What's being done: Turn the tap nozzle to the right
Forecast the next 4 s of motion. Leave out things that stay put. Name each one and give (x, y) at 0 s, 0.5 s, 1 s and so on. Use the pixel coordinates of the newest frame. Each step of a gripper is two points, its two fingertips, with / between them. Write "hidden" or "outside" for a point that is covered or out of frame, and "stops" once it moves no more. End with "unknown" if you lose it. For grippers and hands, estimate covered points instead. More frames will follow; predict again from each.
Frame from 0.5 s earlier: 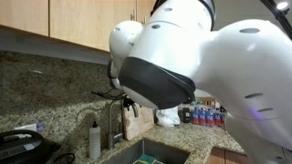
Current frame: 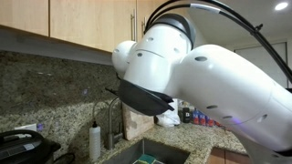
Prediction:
gripper: (137, 110)/(148, 109) (136, 110)/(147, 110) (136, 109)/(147, 110) (135, 109)/(146, 110) (139, 105)/(150, 104) (146, 107)/(157, 105) (149, 111)/(160, 110) (154, 116)/(165, 114) (160, 117)/(172, 116)

